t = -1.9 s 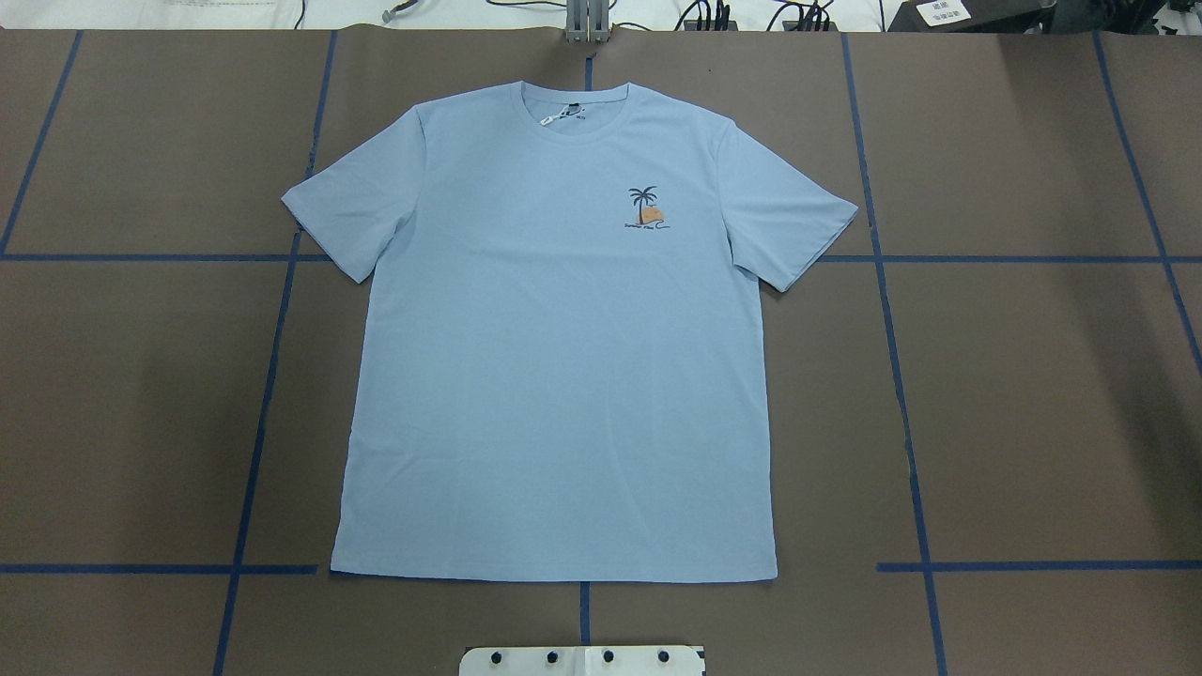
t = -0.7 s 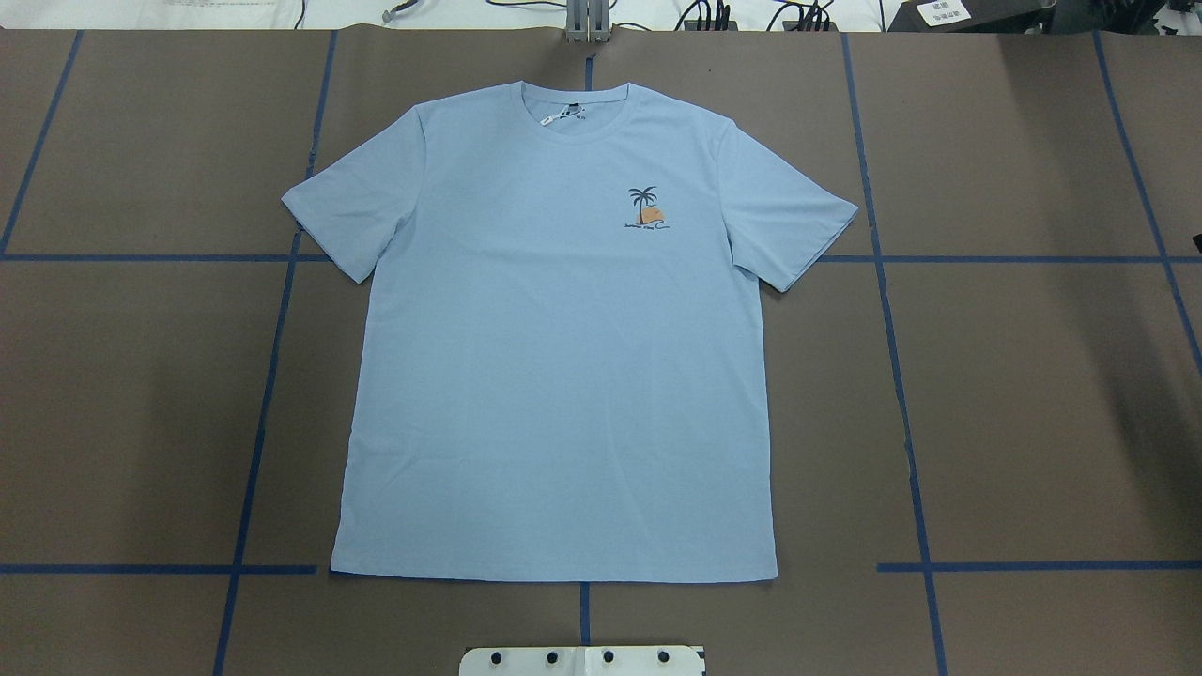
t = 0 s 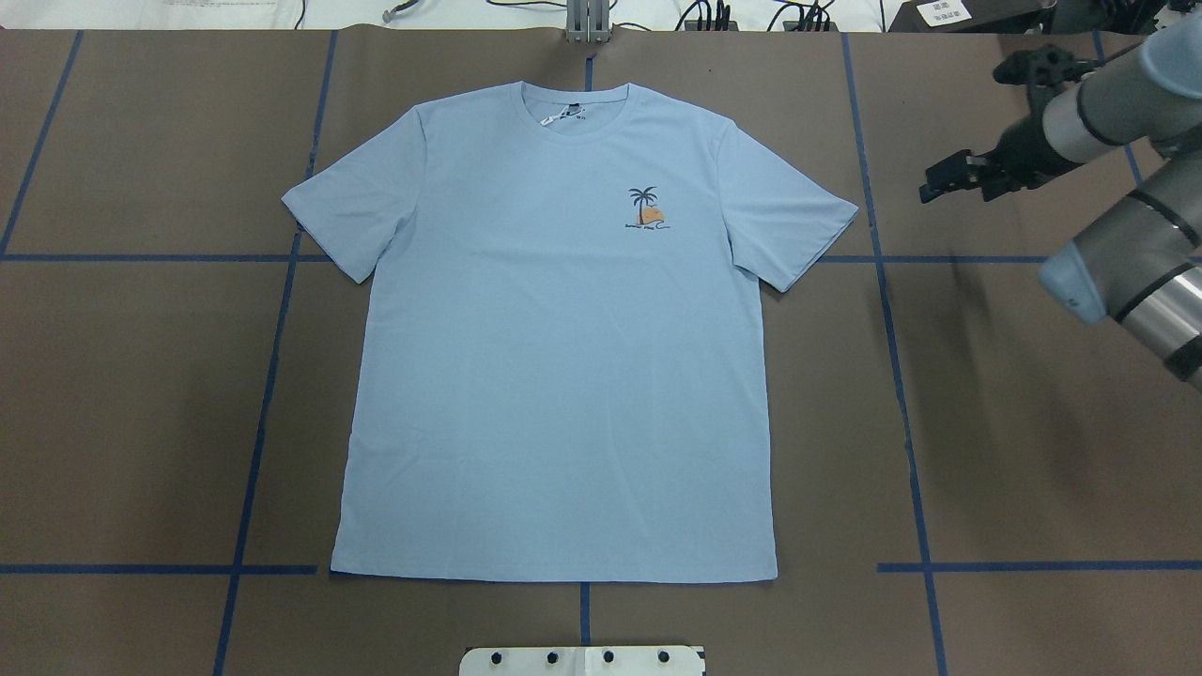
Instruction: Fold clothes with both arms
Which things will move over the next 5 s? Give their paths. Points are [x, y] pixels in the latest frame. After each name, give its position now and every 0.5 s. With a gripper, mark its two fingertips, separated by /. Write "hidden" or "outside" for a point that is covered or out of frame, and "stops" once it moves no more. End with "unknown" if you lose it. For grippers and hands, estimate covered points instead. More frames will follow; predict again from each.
robot's left gripper: outside outside outside outside outside outside outside [50, 165]/[104, 183] [201, 174]/[257, 175] [269, 193]/[323, 184] [284, 197]/[328, 188]
robot's right gripper: [918, 198]/[975, 196] [819, 201]/[875, 207] [818, 203]/[860, 208] [837, 207]/[843, 208] [757, 178]/[757, 179] [656, 176]/[657, 176] [609, 179]/[633, 189] [609, 218]/[669, 243] [679, 252]/[739, 280] [690, 264]/[751, 291] [693, 271]/[753, 297]

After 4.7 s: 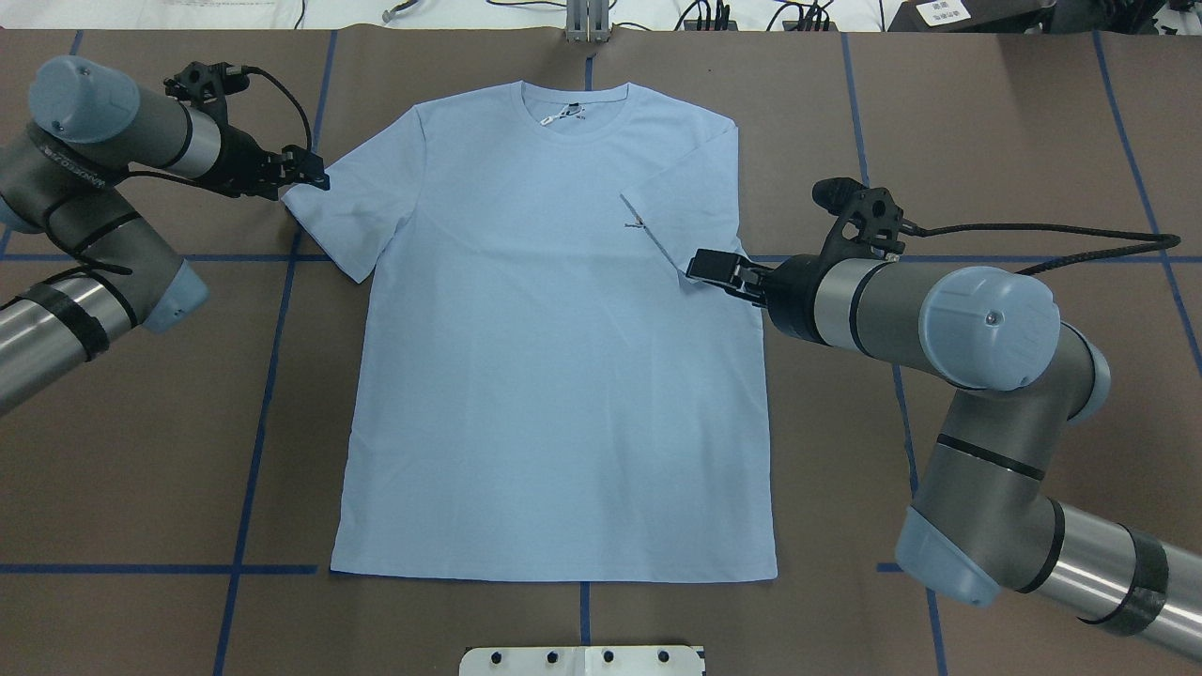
robot's left gripper: [278, 195]/[327, 186] [285, 199]/[327, 191] [283, 201]/[325, 193] [288, 202]/[321, 196] [308, 197]/[308, 197] [313, 191]/[313, 191] [392, 156]/[393, 156] [481, 167]/[481, 166] [501, 173]/[507, 170] [475, 212]/[507, 194] [424, 243]/[458, 226]
robot's right gripper: [691, 268]/[752, 294] [694, 272]/[754, 298] [694, 277]/[755, 303] [694, 281]/[754, 306] [694, 282]/[755, 307] [695, 282]/[755, 307] [702, 286]/[763, 310] [709, 289]/[769, 313] [708, 292]/[768, 316] [681, 349]/[741, 372] [673, 486]/[738, 512]

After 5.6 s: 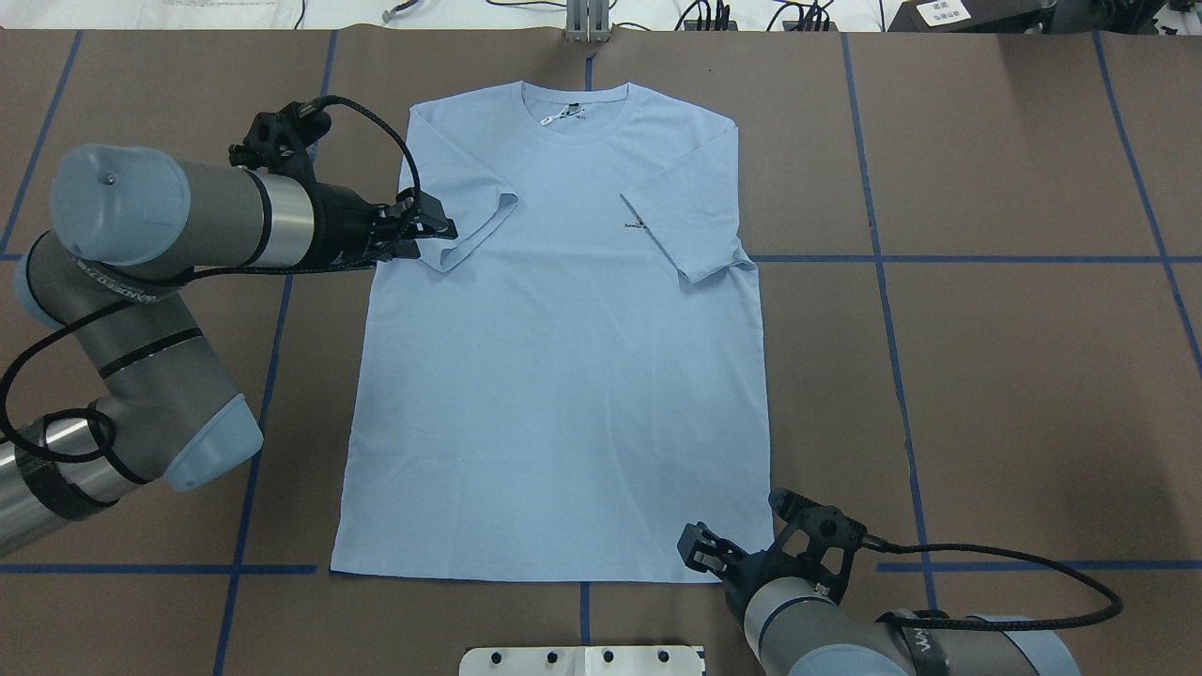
robot's left gripper: [420, 249]/[454, 231] [423, 253]/[458, 235] [425, 252]/[460, 234] [428, 256]/[464, 237] [387, 392]/[431, 370] [319, 524]/[364, 502] [305, 574]/[351, 552] [309, 578]/[353, 558] [320, 581]/[355, 566] [350, 572]/[351, 572] [378, 567]/[378, 567]
robot's right gripper: [711, 540]/[768, 564] [740, 556]/[789, 577] [756, 566]/[780, 576] [766, 575]/[768, 575] [755, 575]/[756, 575] [747, 576]/[747, 576] [746, 575]/[748, 576] [750, 576]/[751, 576] stops

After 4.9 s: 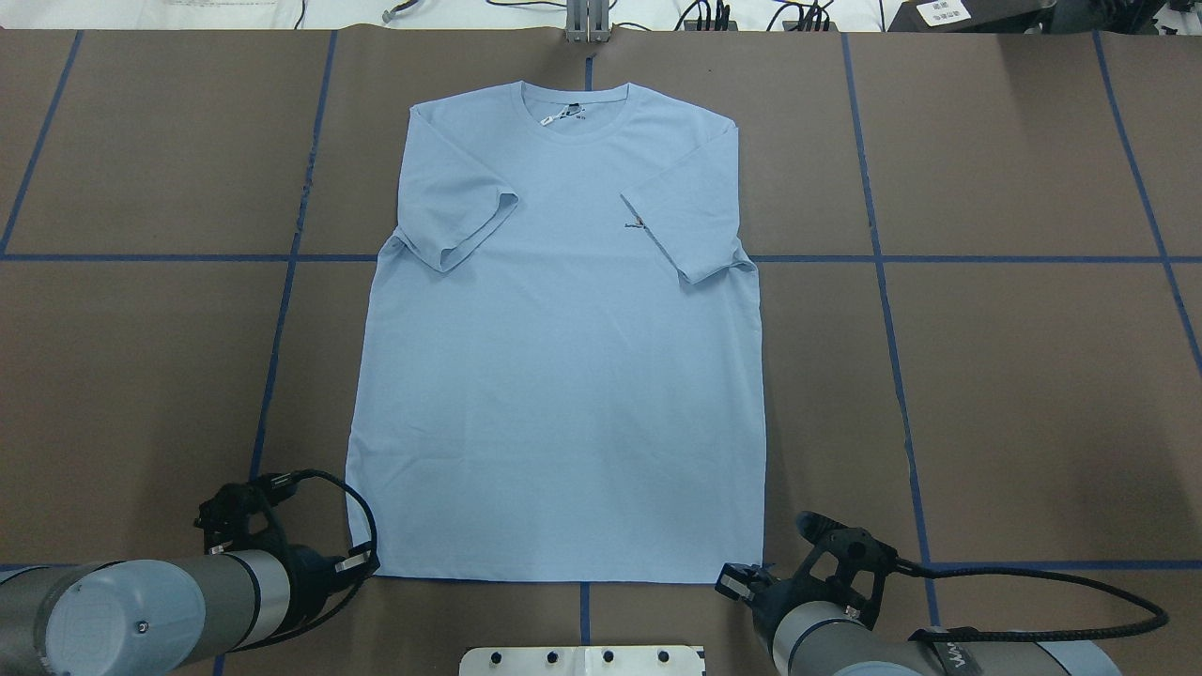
light blue T-shirt: [565, 342] [578, 366] [582, 377] [578, 330] [577, 278] [576, 257] [575, 244] stops
robot's left gripper: [372, 567]/[372, 567] [394, 602]/[394, 602] [398, 600]/[398, 600] [402, 443]/[402, 443] [405, 262]/[405, 262] [406, 181]/[407, 181] [397, 143]/[397, 143] [400, 129]/[401, 129] [394, 138]/[401, 136] [383, 134]/[402, 128] [392, 124]/[414, 116]
robot's right gripper: [754, 573]/[755, 574] [783, 600]/[784, 600] [791, 584]/[791, 585] [769, 450]/[770, 450] [757, 291]/[757, 292] [744, 213]/[745, 214] [745, 160]/[745, 160] [747, 134]/[748, 134] [736, 131]/[743, 134] [711, 130]/[752, 154] [737, 247]/[782, 275]

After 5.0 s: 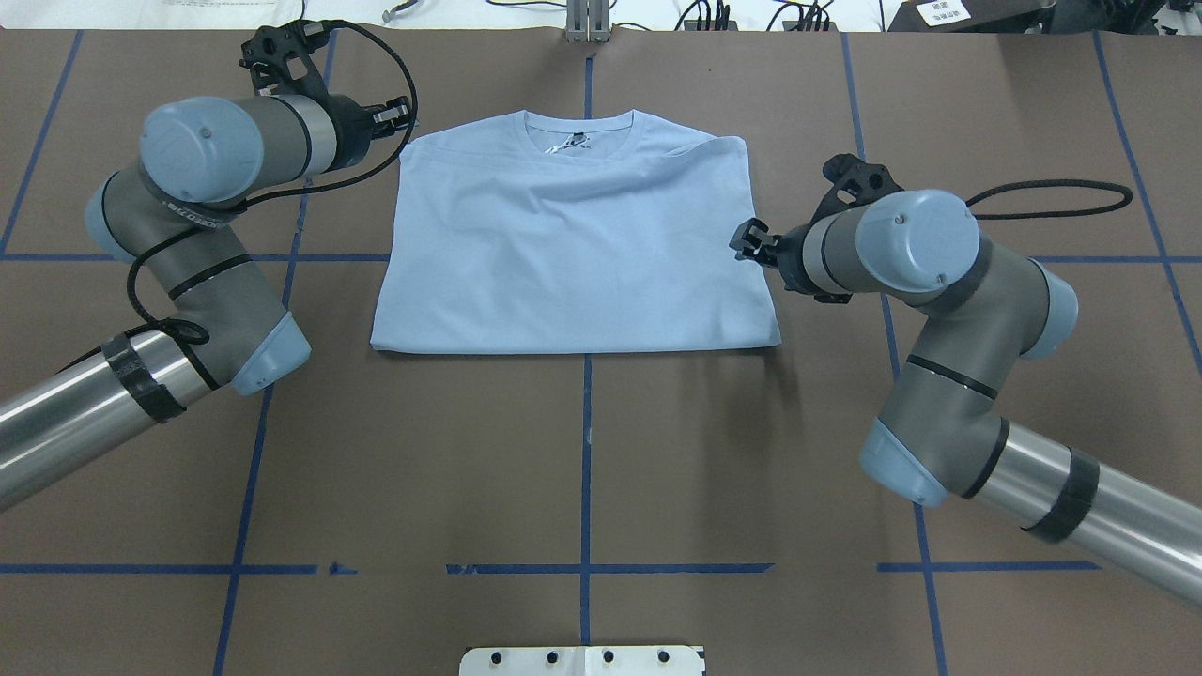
light blue T-shirt: [575, 238] [575, 238] [575, 238] [575, 238] [575, 238] [649, 335] [723, 434] [720, 447] stops
robot's left gripper: [391, 124]/[414, 117] [385, 127]/[408, 119] [382, 125]/[405, 117] [381, 124]/[404, 115] [382, 118]/[405, 110] [378, 120]/[401, 111] [388, 130]/[411, 119] [408, 220]/[434, 204] [457, 364]/[487, 345] [469, 396]/[500, 378] [466, 422]/[497, 405]
robot's right gripper: [738, 250]/[783, 278] [744, 302]/[789, 328] [746, 320]/[788, 343] [763, 333]/[773, 338] [770, 345]/[772, 346] [853, 454]/[855, 455] [879, 617]/[882, 619] [842, 586]/[902, 617] [813, 433]/[878, 477] [807, 402]/[869, 444] [802, 394]/[863, 436]

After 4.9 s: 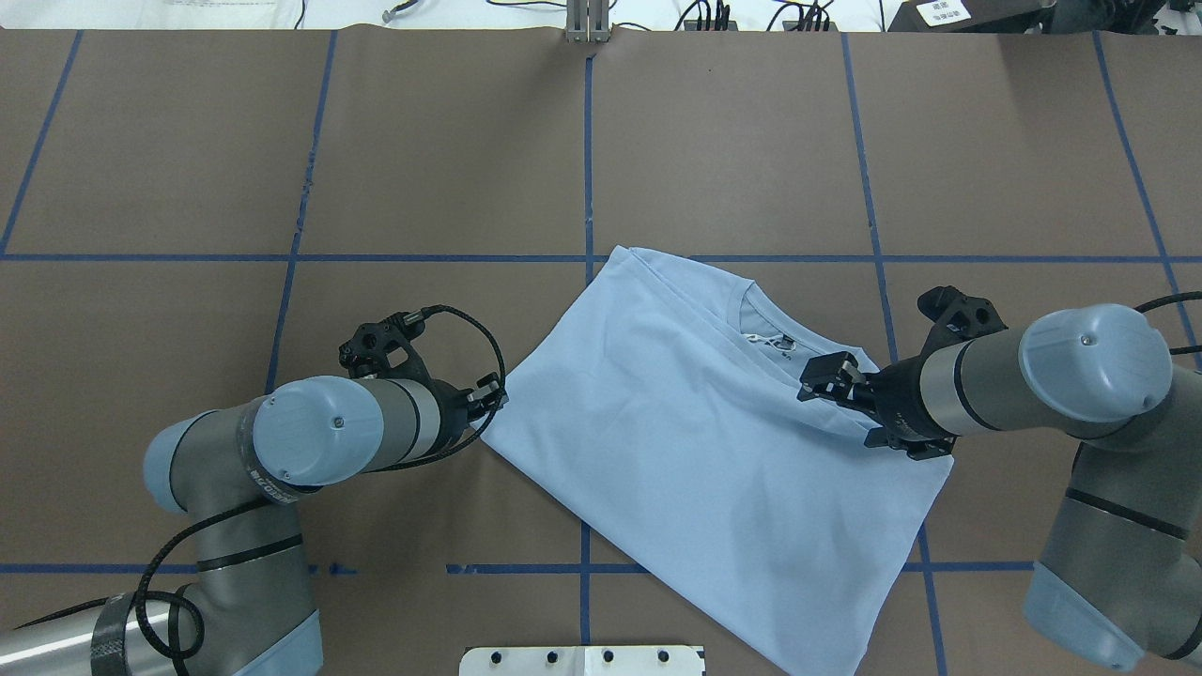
light blue T-shirt: [719, 449] [719, 449] [719, 449] [713, 445] [664, 418] [618, 369] [588, 329] [582, 321] stops
robot's left gripper: [467, 417]/[498, 399] [464, 437]/[495, 421] [466, 442]/[497, 427] [485, 430]/[486, 429] [453, 348]/[454, 348] [446, 202]/[446, 202] [464, 132]/[469, 130] [424, 169]/[465, 151] [416, 182]/[458, 163] stops
robot's right gripper: [802, 395]/[863, 437] [804, 392]/[864, 435] [808, 389]/[868, 430] [808, 387]/[868, 429] [807, 386]/[867, 428] [797, 377]/[857, 419] [768, 358]/[827, 400] [704, 352]/[763, 391] [655, 382]/[713, 416] [663, 404]/[723, 437] [664, 439]/[720, 471]

